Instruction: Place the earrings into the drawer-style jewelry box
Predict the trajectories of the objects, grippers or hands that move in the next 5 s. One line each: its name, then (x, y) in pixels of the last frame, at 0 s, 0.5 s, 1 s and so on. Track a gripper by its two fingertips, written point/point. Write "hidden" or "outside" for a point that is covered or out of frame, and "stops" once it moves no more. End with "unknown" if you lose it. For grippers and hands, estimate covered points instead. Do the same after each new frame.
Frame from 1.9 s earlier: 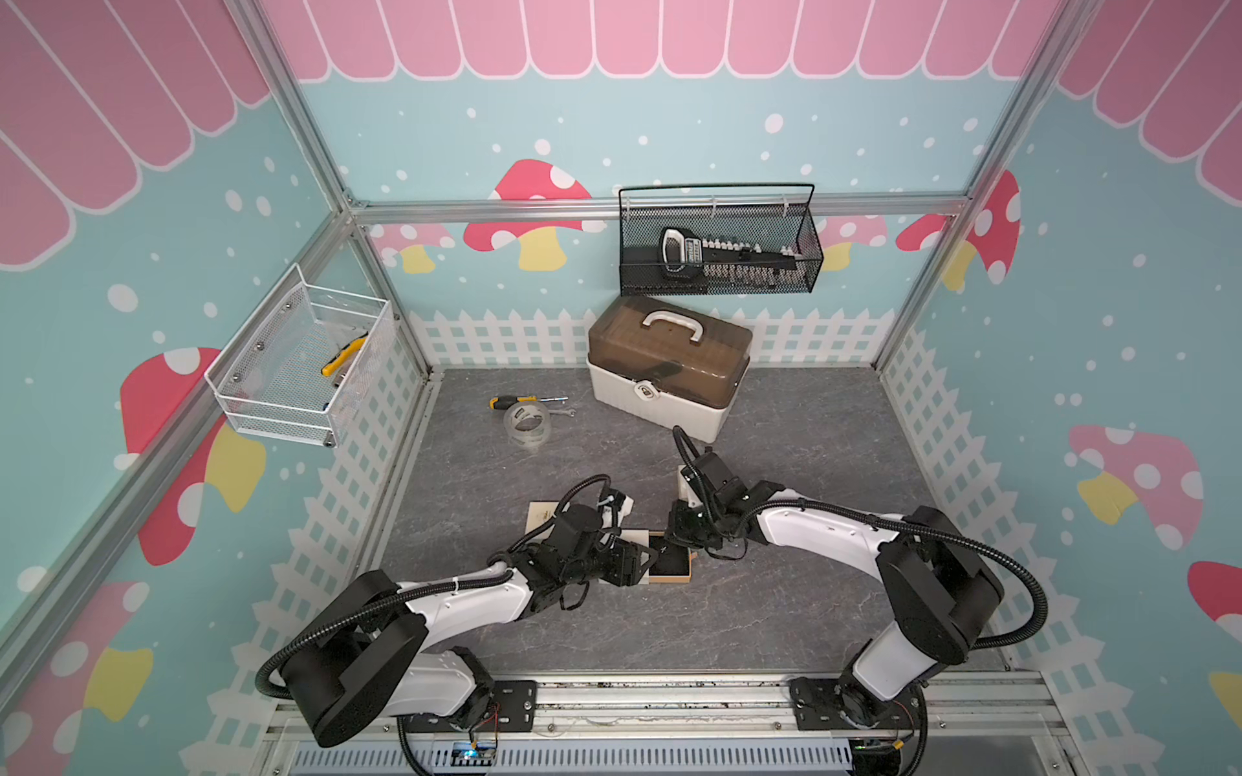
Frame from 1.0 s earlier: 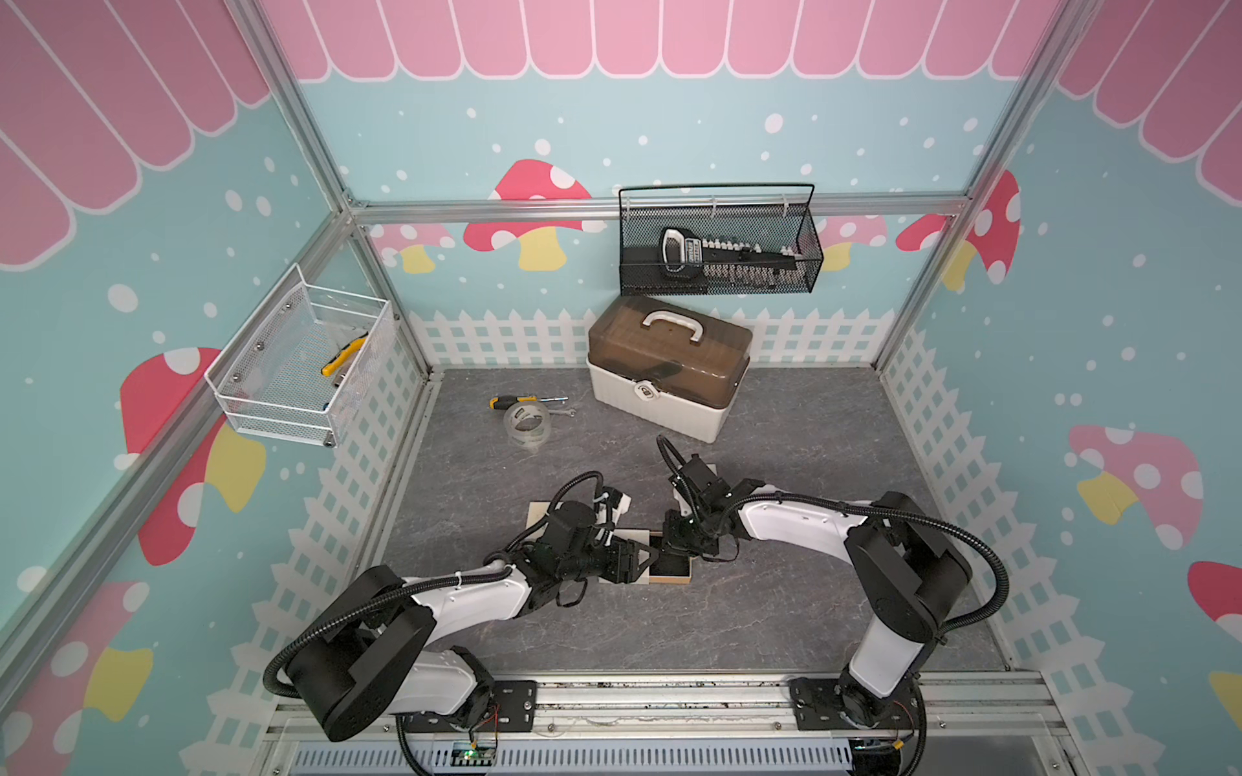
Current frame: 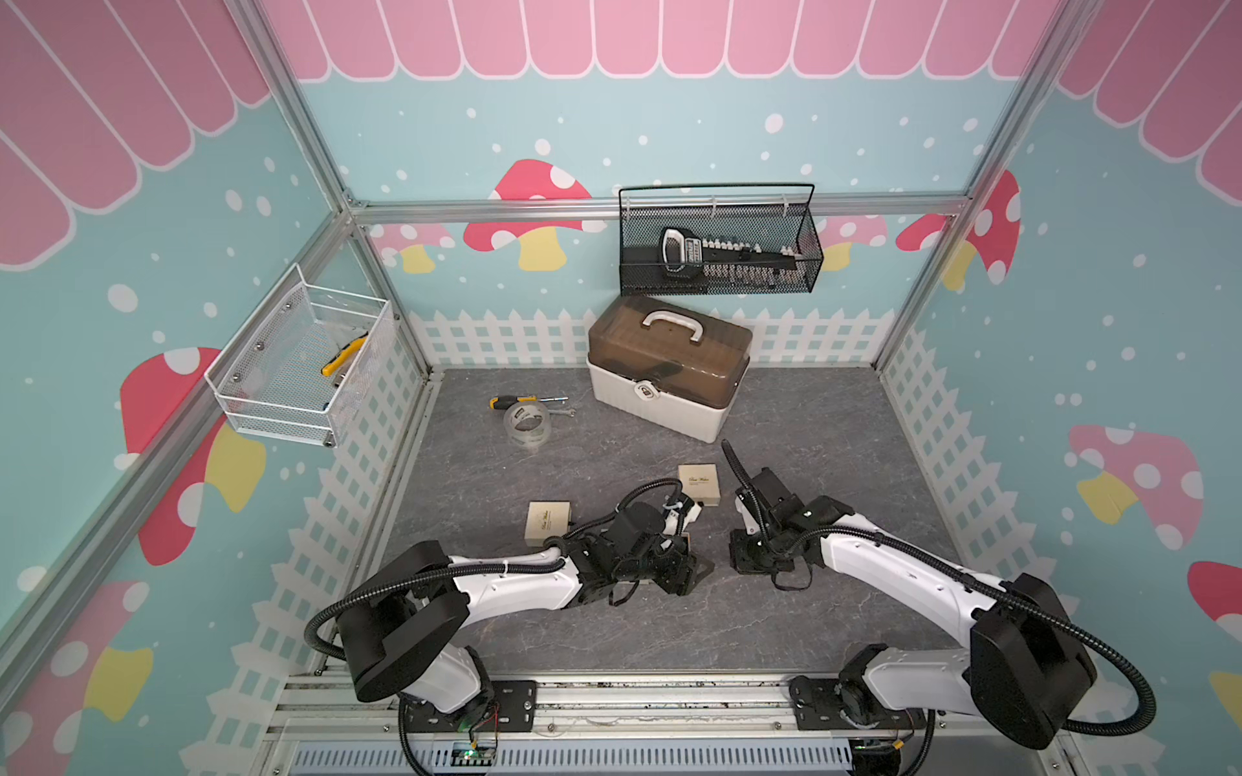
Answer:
robot's left gripper: (686, 548)/(712, 568) (657, 543)/(684, 560) (662, 534)/(689, 551) (663, 538)/(689, 554) (655, 536)/(680, 553) (668, 553)/(691, 577) (666, 557)/(688, 584) (654, 563)/(675, 591) (651, 564)/(673, 592) (650, 566)/(672, 593) (635, 549)/(660, 569)
robot's right gripper: (732, 563)/(741, 563) (714, 583)/(724, 579) (739, 561)/(754, 562) (734, 566)/(747, 568) (703, 586)/(716, 590) (698, 593)/(709, 598) (700, 599)/(707, 602) (693, 597)/(700, 600) (698, 598)/(702, 600) (700, 600)/(701, 600) (707, 574)/(708, 574)

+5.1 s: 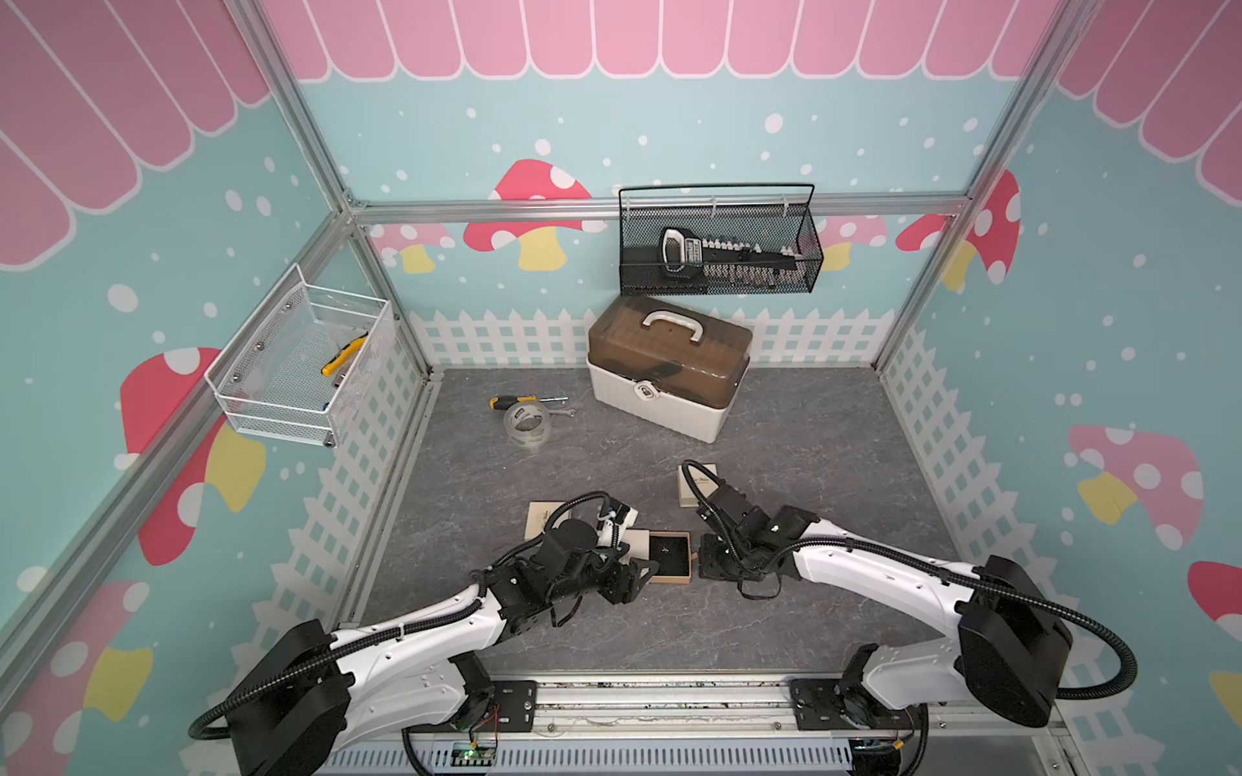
robot's left gripper: (630, 549)/(657, 567) (613, 588)/(644, 588) (611, 579)/(645, 572) (622, 536)/(653, 528) (629, 514)/(659, 510) (610, 554)/(635, 550) (610, 561)/(631, 554) (611, 568)/(630, 561) stops
robot's right gripper: (709, 566)/(709, 567) (717, 522)/(717, 522) (732, 520)/(732, 520) (740, 527)/(740, 527) (734, 527)/(734, 527) (686, 525)/(686, 525) (656, 544)/(656, 543) (645, 553)/(645, 552) stops

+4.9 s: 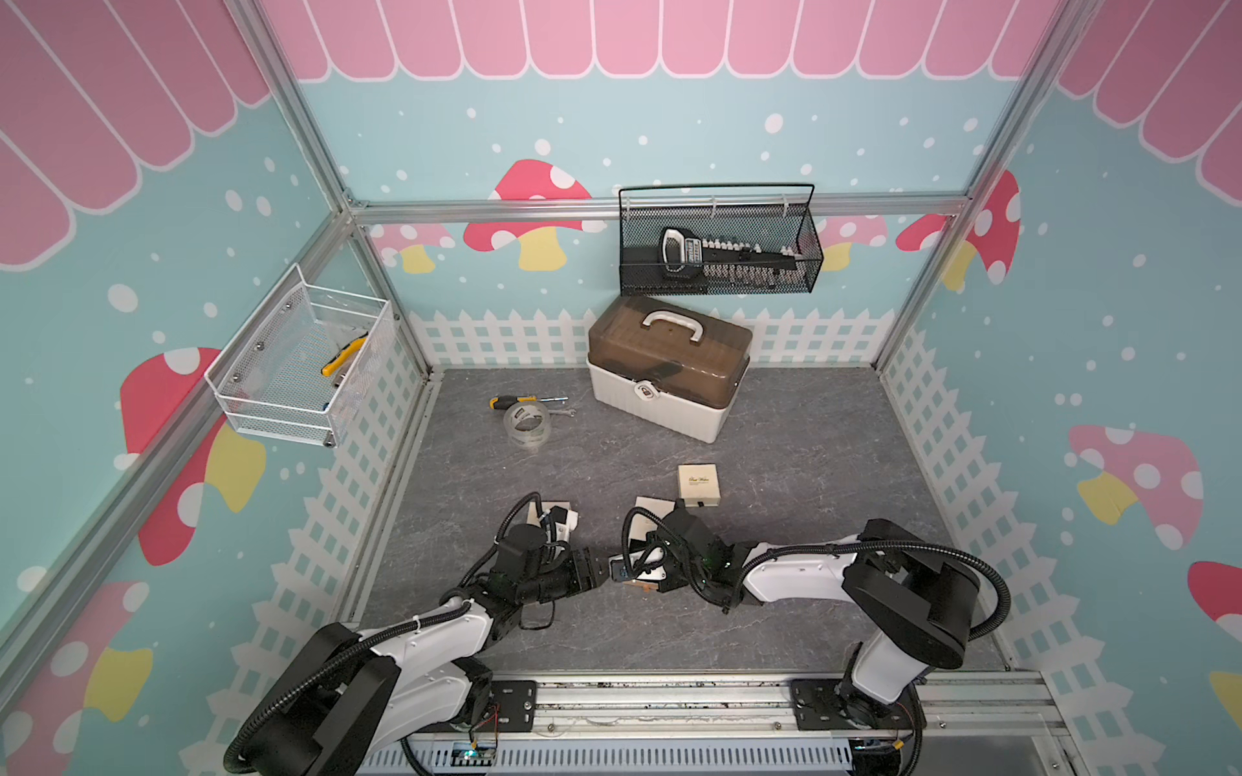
robot's left gripper: (602, 569)/(621, 561) (601, 568)/(620, 561) (600, 569)/(619, 562) (600, 566)/(619, 560) (602, 559)/(621, 553) (605, 548)/(624, 543) (618, 498)/(640, 497) (647, 484)/(669, 483) (647, 499)/(668, 498) (631, 528)/(652, 525) (621, 534)/(644, 530)
robot's right gripper: (638, 553)/(638, 553) (638, 557)/(638, 556) (638, 560)/(638, 559) (639, 560)/(638, 555) (639, 549)/(639, 549) (648, 539)/(648, 539) (678, 527)/(679, 527) (680, 591)/(680, 591) (664, 596)/(664, 596) (678, 583)/(678, 583) (663, 563)/(663, 563)

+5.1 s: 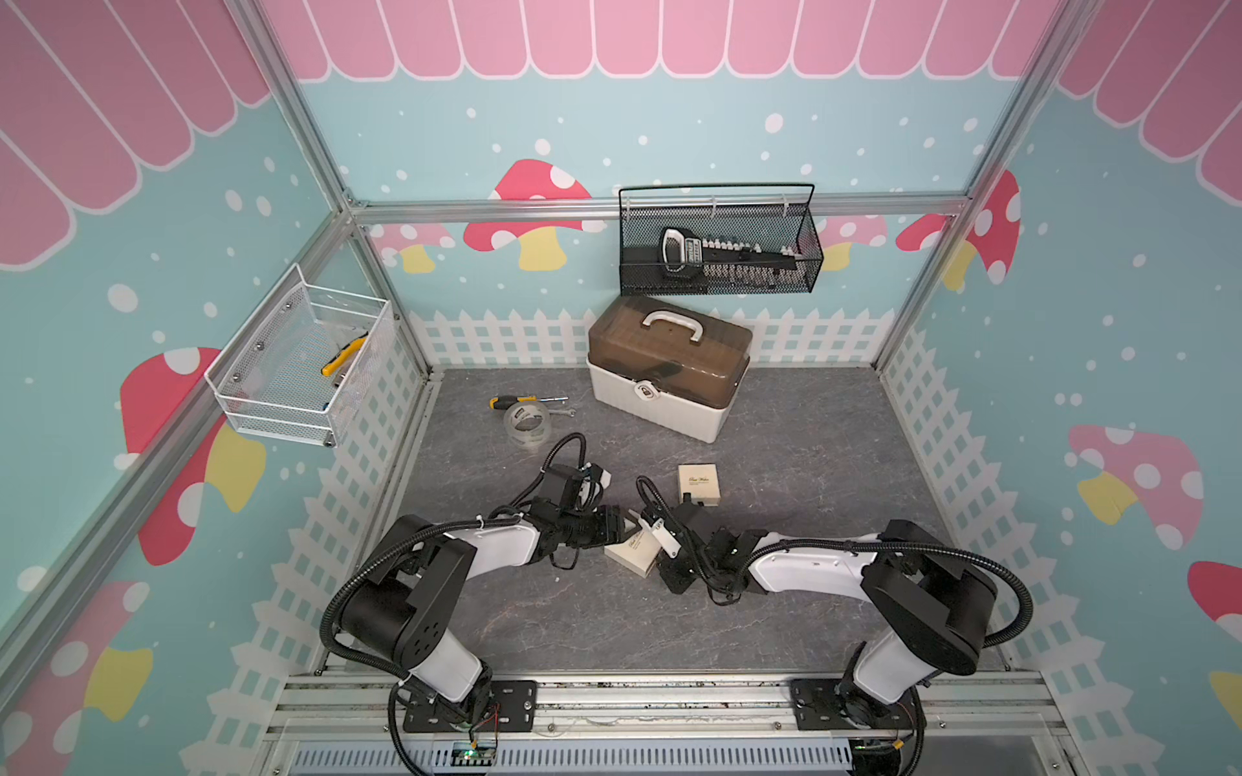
cream drawer-style jewelry box: (635, 547) (610, 514) (602, 500) stops
cream drawer-style jewelry box: (699, 485) (699, 485) (699, 485) (699, 485) (699, 485) (699, 485) (696, 488) (690, 495) (669, 535) (654, 556) (652, 559)
robot's left gripper: (618, 531)/(641, 526) (597, 477)/(618, 467) (577, 459)/(605, 449) (614, 498)/(647, 496) (605, 490)/(634, 482) (587, 493)/(616, 484) (585, 494)/(613, 486) (580, 495)/(608, 488) (547, 519)/(578, 511) (541, 551)/(571, 540) (576, 552)/(606, 545)
robot's right gripper: (658, 561)/(659, 561) (625, 520)/(625, 520) (636, 503)/(672, 482) (697, 471)/(732, 470) (682, 463)/(723, 465) (673, 466)/(715, 464) (677, 479)/(715, 476) (674, 484)/(706, 480) (645, 541)/(672, 521) (634, 571)/(652, 536) (649, 561)/(673, 537)

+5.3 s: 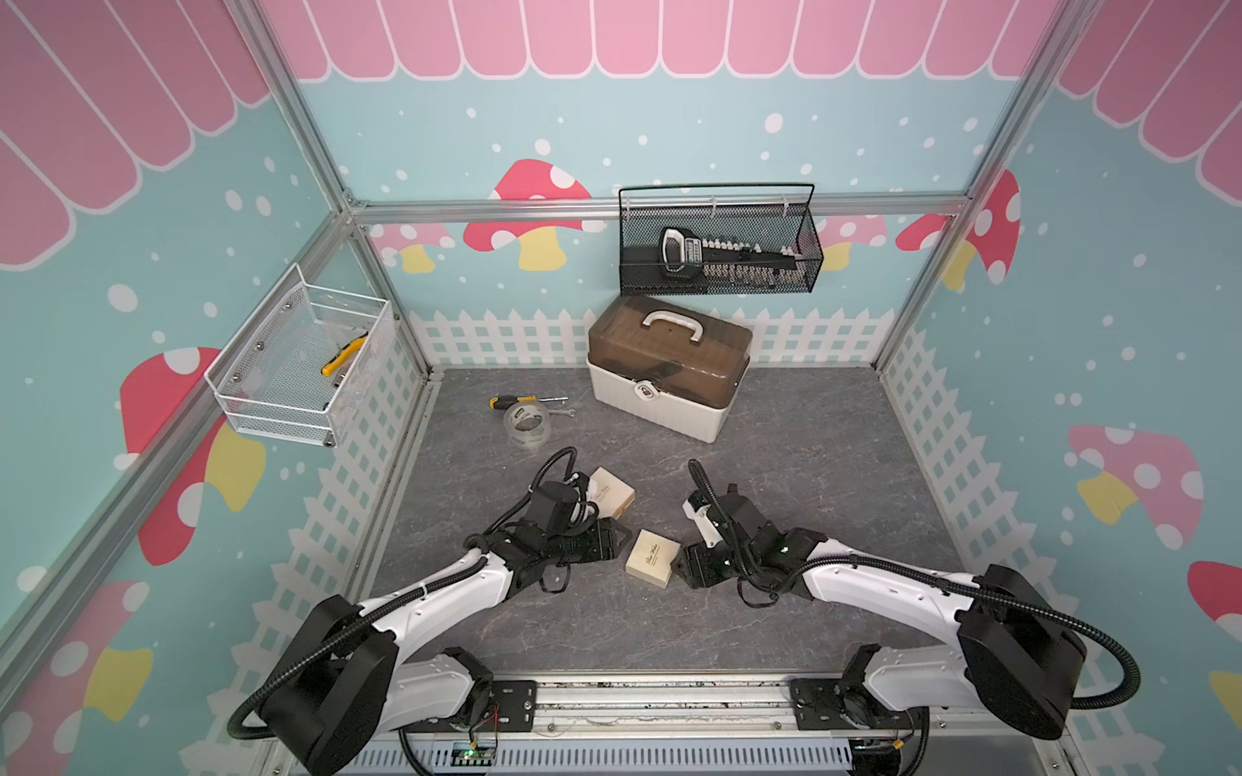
robot's left gripper: (606, 539)/(631, 536) (624, 550)/(647, 549) (630, 552)/(651, 553) (629, 552)/(649, 552) (615, 547)/(638, 548) stops
robot's right gripper: (673, 566)/(697, 557) (677, 565)/(692, 565) (675, 573)/(685, 573) (673, 570)/(675, 570) (665, 563)/(665, 563) (680, 569)/(681, 569) (682, 553)/(697, 555) (683, 547)/(699, 549) (666, 547)/(677, 549) stops

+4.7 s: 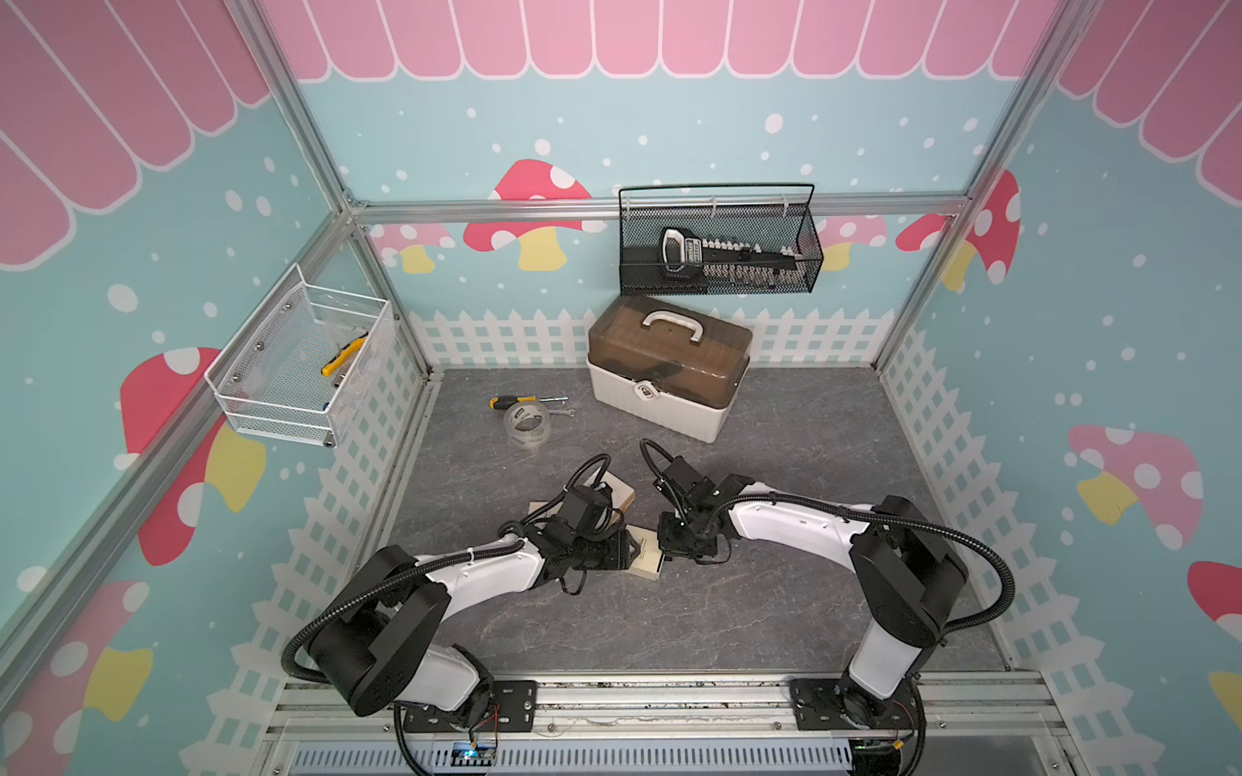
robot's right gripper: (664, 550)/(674, 551) (669, 550)/(677, 551) (665, 554)/(673, 555) (677, 555)/(681, 555) (690, 560)/(693, 560) (693, 560)/(696, 560) (696, 563)/(705, 563) (707, 542)/(721, 542) (722, 560)/(729, 560) (714, 576)/(720, 575) (701, 577)/(706, 577)

